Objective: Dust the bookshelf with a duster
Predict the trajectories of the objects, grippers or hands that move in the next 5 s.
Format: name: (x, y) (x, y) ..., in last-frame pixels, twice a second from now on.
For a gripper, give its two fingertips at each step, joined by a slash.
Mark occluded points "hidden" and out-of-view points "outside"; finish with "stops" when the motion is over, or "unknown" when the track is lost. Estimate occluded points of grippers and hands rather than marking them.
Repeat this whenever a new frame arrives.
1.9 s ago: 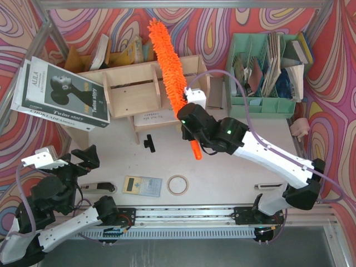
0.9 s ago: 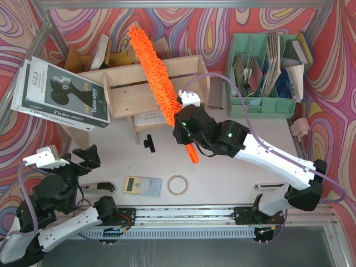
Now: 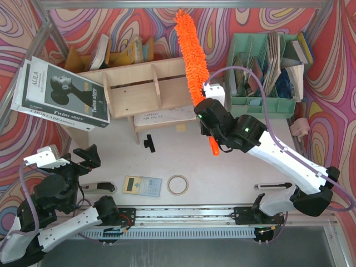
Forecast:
orange duster: (197, 78) (203, 78) (198, 82) (210, 82) (215, 92) (215, 106) (216, 107) (217, 103) (216, 112) (218, 105) (217, 107)
robot's right gripper: (203, 123)/(209, 122) (208, 123)/(215, 122) (205, 126)/(211, 125) (219, 123)/(225, 122) (226, 132)/(232, 131) (222, 145)/(227, 144) (223, 142)/(228, 141) (224, 144)/(229, 143) (223, 147)/(228, 146) (224, 146)/(230, 145) (223, 150)/(228, 149)

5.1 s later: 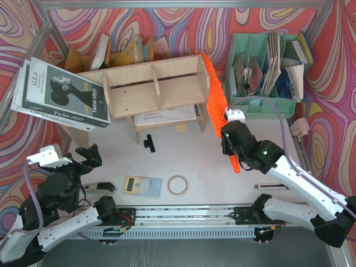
orange duster: (217, 108) (218, 103) (214, 124) (214, 127) (214, 123) (214, 120) (215, 124) (216, 120) (213, 133) (212, 131) (214, 122)
robot's right gripper: (223, 144)/(228, 143) (223, 141)/(228, 140) (222, 159)/(227, 158) (222, 148)/(227, 147) (221, 163)/(226, 162) (220, 158)/(225, 158) (220, 164)/(225, 163) (219, 163)/(224, 162) (216, 171)/(221, 170) (215, 167)/(219, 166) (214, 150)/(219, 150)

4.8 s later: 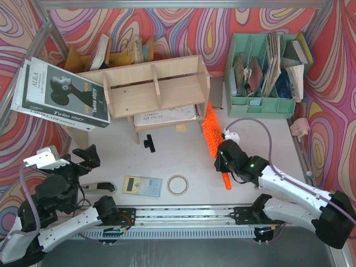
orange duster: (212, 132) (218, 103) (216, 92) (197, 108) (196, 108) (201, 104) (196, 97) (186, 89) (176, 82) (147, 125) (138, 148)
robot's right gripper: (215, 164)/(220, 164) (218, 143)/(223, 143) (218, 144)/(222, 142) (212, 157)/(216, 154) (212, 157)/(216, 155) (213, 153)/(217, 150) (224, 136)/(229, 136) (222, 136)/(226, 135) (203, 135)/(207, 131) (193, 159)/(195, 153) (187, 172)/(189, 166)

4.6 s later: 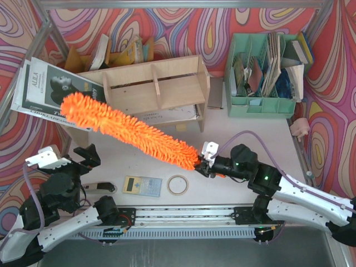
orange duster: (140, 136) (137, 152) (141, 156) (153, 156) (156, 154) (137, 152) (129, 148) (118, 152) (118, 153) (126, 151) (140, 146)
robot's left gripper: (71, 153)/(92, 144) (68, 154)/(89, 145) (68, 155)/(88, 146) (67, 155)/(87, 146) (67, 155)/(87, 146) (66, 156)/(85, 146) stops
robot's right gripper: (189, 165)/(190, 160) (186, 175)/(187, 169) (187, 181)/(189, 176) (191, 180)/(193, 175) (193, 181)/(196, 177) (169, 182)/(172, 178) (159, 178)/(162, 174) (151, 179)/(155, 175) (158, 179)/(162, 176) (154, 181)/(158, 177) (159, 180)/(163, 177)

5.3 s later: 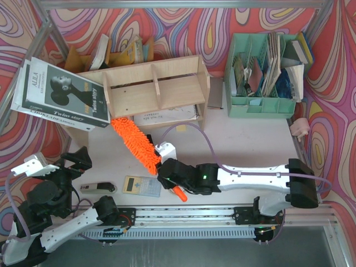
orange duster: (139, 146) (140, 148) (137, 146) (135, 144) (128, 145) (122, 150) (122, 160) (120, 157) (119, 155) (119, 154) (123, 159)
robot's right gripper: (159, 178)/(163, 175) (161, 182)/(165, 179) (158, 180)/(163, 177) (156, 177)/(160, 174) (158, 180)/(162, 178) (148, 184)/(151, 180) (151, 189)/(154, 185) (146, 178)/(150, 174) (149, 182)/(153, 178) (146, 178)/(150, 174) (159, 189)/(162, 185)

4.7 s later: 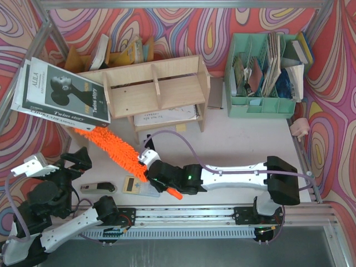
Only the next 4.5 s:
orange duster: (120, 154) (126, 163) (125, 162) (123, 160) (122, 159) (121, 157) (127, 162) (121, 156) (122, 156) (123, 149)
robot's right gripper: (152, 183)/(155, 179) (157, 188)/(160, 184) (157, 189)/(160, 185) (157, 187)/(160, 183) (159, 189)/(162, 185) (156, 184)/(159, 180) (163, 191)/(166, 187) (154, 182)/(157, 178) (155, 184)/(158, 180) (149, 174)/(152, 170)

